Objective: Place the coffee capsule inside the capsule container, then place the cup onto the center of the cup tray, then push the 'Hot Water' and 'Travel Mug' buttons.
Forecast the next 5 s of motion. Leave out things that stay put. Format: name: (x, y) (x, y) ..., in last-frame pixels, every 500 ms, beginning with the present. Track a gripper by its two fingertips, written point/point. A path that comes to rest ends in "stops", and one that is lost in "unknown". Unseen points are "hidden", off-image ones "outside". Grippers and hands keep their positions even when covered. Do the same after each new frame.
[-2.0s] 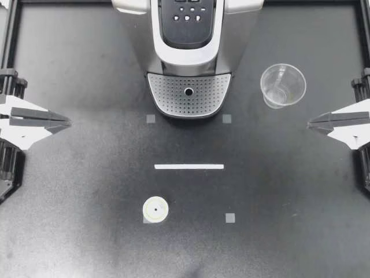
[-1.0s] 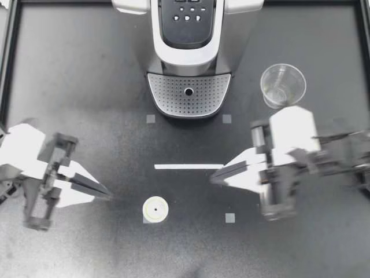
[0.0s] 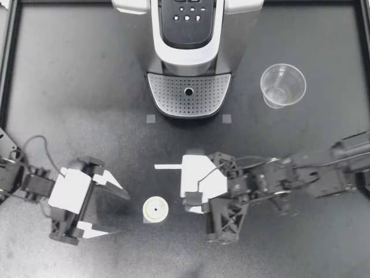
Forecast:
white coffee capsule: (156, 209) (156, 209) (156, 209) (156, 209) (155, 209) (154, 209) (155, 205) (155, 201) (156, 196) stops
coffee machine lid with silver handle: (187, 30) (187, 30) (187, 30) (187, 30) (187, 30) (187, 30) (187, 30) (187, 30) (187, 30) (186, 17) (187, 21)
robot's left gripper: (129, 195)/(116, 235) (144, 194)/(132, 233) (153, 190)/(142, 229) (158, 192)/(148, 230) (162, 193)/(152, 232) (162, 200)/(155, 225) (159, 198)/(154, 224) (161, 190)/(155, 218) (160, 184)/(155, 212) stops
robot's right gripper: (188, 207)/(188, 206) (183, 210)/(183, 209) (177, 211)/(177, 210) (171, 212)/(171, 211) (169, 212)/(169, 212) (169, 213)/(169, 212) (180, 192)/(180, 191) (191, 104)/(192, 103) (195, 67)/(195, 67) (190, 33)/(191, 32) outside

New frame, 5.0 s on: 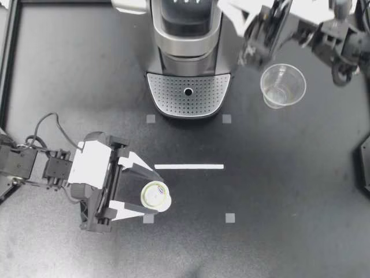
white coffee capsule: (156, 196) (158, 196) (163, 179) (164, 115) (173, 87) (177, 60) (179, 62) (179, 58) (180, 55) (186, 53) (186, 53)
coffee machine lid with silver handle: (187, 21) (187, 15) (187, 9) stops
robot's left gripper: (161, 183)/(155, 212) (162, 183)/(157, 212) (169, 173)/(164, 203) (159, 101)/(159, 137) (163, 72)/(169, 106) (168, 53)/(177, 81) (172, 54)/(180, 81) (171, 51)/(180, 78) (168, 42)/(183, 81) (165, 38)/(182, 80) (142, 105)/(152, 153)

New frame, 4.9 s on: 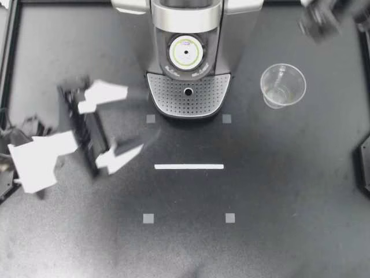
coffee machine lid with silver handle: (187, 10) (187, 10) (187, 11) (187, 24) (187, 28) stops
robot's left gripper: (141, 91)/(156, 138) (149, 154)/(148, 178) (142, 156)/(141, 178) (137, 154)/(136, 177) (137, 155)/(136, 177) (137, 154)/(136, 177) (137, 155)/(136, 177) (137, 155)/(136, 177) (136, 155)/(135, 178) stops
robot's right gripper: outside outside outside outside (199, 13)/(199, 12) (229, 23)/(229, 22) (303, 59)/(303, 59) (309, 87)/(317, 88) (306, 85)/(322, 90) (299, 84)/(315, 89) (306, 89)/(308, 89)

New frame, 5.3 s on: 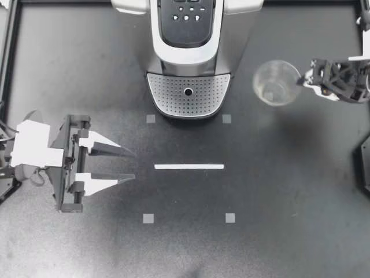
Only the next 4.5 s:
clear plastic cup: (277, 83) (236, 83) (208, 82) (199, 81) (191, 80) (191, 81) stops
robot's left gripper: (133, 156)/(132, 178) (131, 156)/(130, 178) (122, 152)/(121, 175) (122, 154)/(120, 176) (122, 154)/(120, 176) (121, 155)/(120, 177) (120, 154)/(118, 176) (121, 147)/(119, 169) (127, 133)/(125, 156) (102, 123)/(98, 149)
robot's right gripper: (303, 81)/(304, 82) (261, 81)/(263, 82) (231, 77)/(232, 78) (221, 76)/(222, 76) (214, 76)/(217, 76) (207, 75)/(222, 80) (225, 74)/(239, 79) (242, 88)/(251, 74) (265, 114)/(266, 86) (267, 112)/(268, 80)

